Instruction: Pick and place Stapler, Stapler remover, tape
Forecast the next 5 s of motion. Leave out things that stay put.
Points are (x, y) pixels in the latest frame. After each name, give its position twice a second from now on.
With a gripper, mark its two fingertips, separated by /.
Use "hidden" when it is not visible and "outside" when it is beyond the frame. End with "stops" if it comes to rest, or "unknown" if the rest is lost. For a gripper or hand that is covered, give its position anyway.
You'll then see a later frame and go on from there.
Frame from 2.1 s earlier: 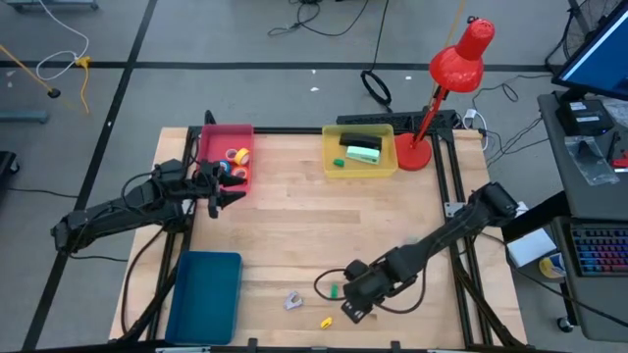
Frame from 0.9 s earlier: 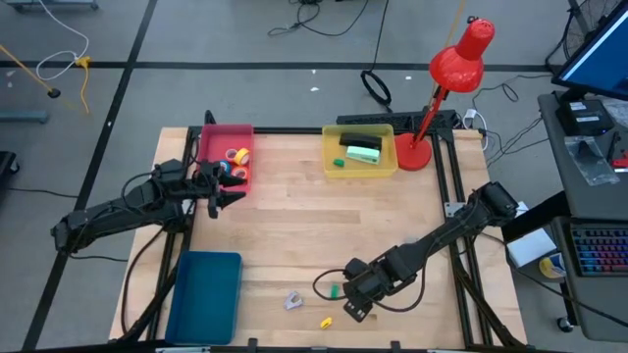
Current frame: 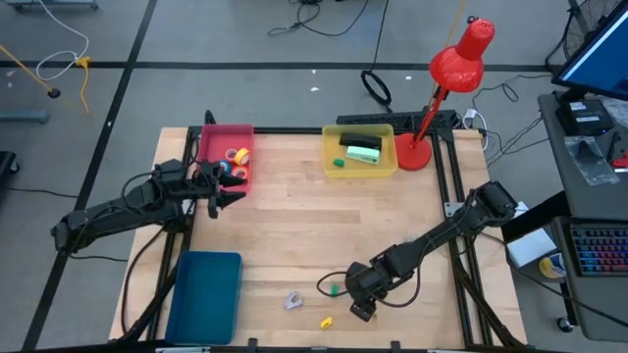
robot's left gripper: (247, 182)/(247, 194) (247, 182)/(247, 194) (247, 182)/(247, 194) (247, 181)/(247, 194) (247, 181)/(247, 193) (247, 181)/(247, 193) (247, 181)/(247, 194) (247, 181)/(247, 193) (247, 177)/(245, 186) (249, 189)/(245, 197) (269, 202)/(262, 210)
robot's right gripper: (363, 310)/(371, 298) (363, 305)/(371, 293) (359, 301)/(369, 289) (361, 302)/(371, 291) (363, 305)/(374, 297) (366, 306)/(377, 299) (369, 304)/(373, 301) (366, 305)/(368, 304) (346, 294)/(348, 294) (332, 270)/(333, 269) (313, 234)/(313, 233)

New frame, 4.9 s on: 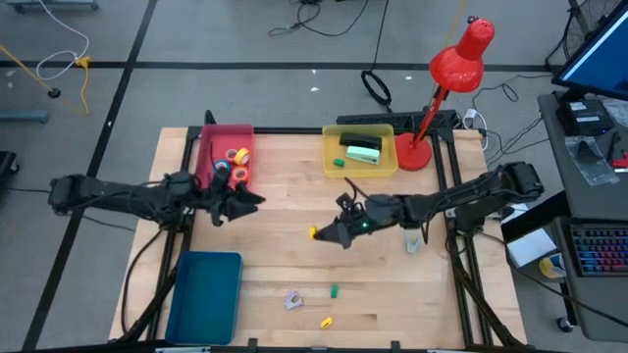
small yellow stapler: (313, 232) (311, 227) (311, 223) (310, 220) (310, 217) (310, 218) (303, 232) (230, 263) (217, 271) (216, 275) hidden
robot's left gripper: (265, 200)/(258, 208) (291, 205)/(287, 212) (312, 212)/(310, 221) (312, 215)/(311, 224) (313, 211)/(312, 218) (312, 215)/(312, 217) (309, 227)/(309, 229) (234, 267)/(236, 268) (215, 253)/(218, 256) (219, 269)/(221, 271) (247, 217)/(249, 220)
robot's right gripper: (313, 237)/(313, 236) (312, 231)/(312, 230) (311, 230)/(311, 229) (310, 223)/(310, 222) (310, 222)/(310, 221) (310, 222)/(310, 220) (315, 237)/(316, 233) (321, 245)/(322, 241) (319, 240)/(321, 236) (319, 236)/(320, 232) (327, 247)/(328, 245)

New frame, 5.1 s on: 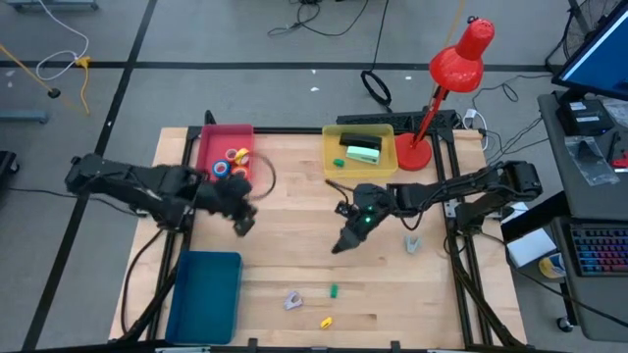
robot's left gripper: (255, 209)/(256, 212) (303, 175)/(304, 177) (338, 144)/(339, 146) (341, 147)/(343, 149) (340, 147)/(343, 149) (340, 149)/(346, 153) (323, 178)/(326, 188) (305, 235)/(305, 247) (298, 254)/(299, 266) (305, 272)/(308, 283) (292, 268)/(297, 279)
robot's right gripper: (331, 252)/(333, 250) (342, 248)/(345, 244) (360, 223)/(362, 217) (366, 217)/(368, 211) (366, 217)/(368, 211) (366, 217)/(368, 211) (366, 217)/(367, 212) (364, 219)/(366, 214) (360, 226)/(361, 220) (364, 273)/(360, 266) (356, 276)/(351, 269)

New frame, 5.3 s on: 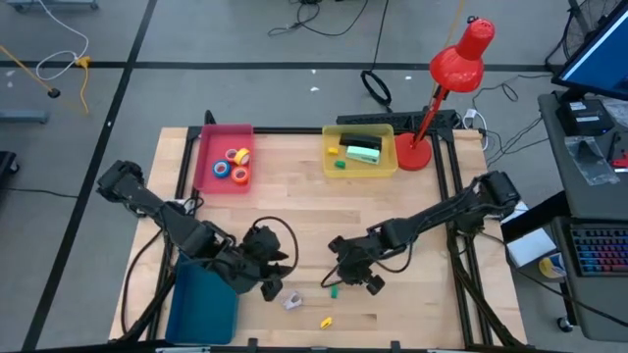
small green stapler: (334, 290) (334, 290) (333, 290) (331, 289) (326, 281) (324, 234) hidden hidden hidden hidden (355, 165)
robot's left gripper: (289, 258)/(294, 269) (274, 262)/(276, 274) (268, 261)/(267, 272) (267, 261)/(266, 272) (267, 261)/(266, 273) (267, 261)/(266, 272) (268, 259)/(267, 270) (274, 249)/(274, 260) (278, 245)/(278, 256) (280, 244)/(279, 255) (268, 245)/(265, 255)
robot's right gripper: (344, 282)/(339, 276) (341, 295)/(332, 288) (337, 297)/(327, 289) (334, 289)/(329, 285) (331, 282)/(327, 280) (328, 246)/(326, 243) (346, 160)/(346, 156) (348, 157)/(348, 154) (356, 158)/(356, 154) (357, 160)/(357, 152) (348, 200)/(346, 190)

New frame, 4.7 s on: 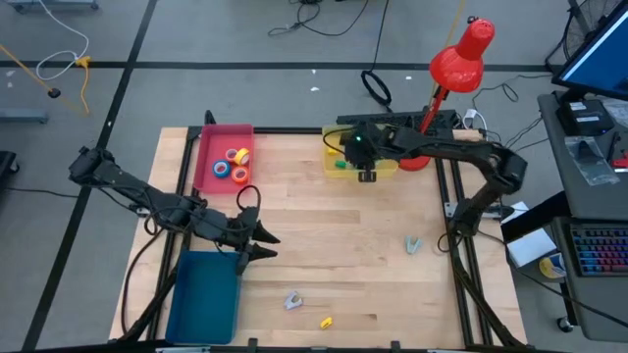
robot's left gripper: (280, 243)/(279, 255) (259, 245)/(254, 255) (247, 247)/(241, 256) (238, 246)/(231, 256) (237, 246)/(231, 256) (237, 246)/(231, 256) (237, 246)/(231, 256) (237, 246)/(231, 256) (238, 246)/(231, 256) (240, 240)/(234, 250) (243, 229)/(239, 239)
robot's right gripper: (355, 160)/(355, 151) (350, 234)/(346, 225) (345, 286)/(340, 276) (338, 305)/(333, 295) (333, 324)/(327, 311) (331, 333)/(324, 320) (328, 329)/(323, 316) (325, 321)/(324, 317) (324, 259)/(324, 256) (344, 154)/(345, 152) (352, 156)/(353, 153)

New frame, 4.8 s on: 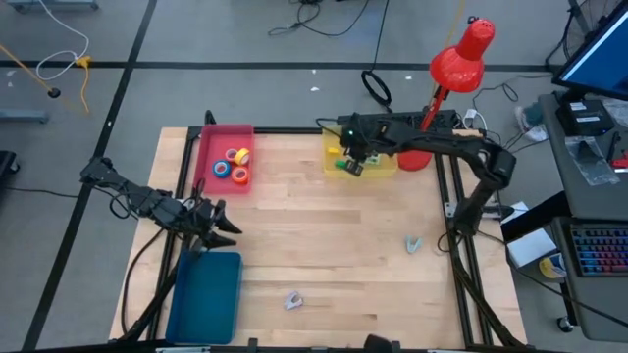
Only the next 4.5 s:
robot's left gripper: (242, 234)/(237, 244) (244, 227)/(240, 236) (244, 227)/(240, 237) (244, 228)/(240, 237) (244, 227)/(240, 237) (244, 227)/(240, 236) (244, 222)/(242, 231) stops
robot's right gripper: (351, 150)/(352, 148) (349, 161)/(350, 158) (345, 164)/(347, 156) (353, 164)/(356, 156) (391, 197)/(396, 190) (414, 224)/(421, 219) (415, 242)/(423, 240) (418, 244)/(427, 243) (418, 243)/(427, 241) (415, 243)/(422, 243)

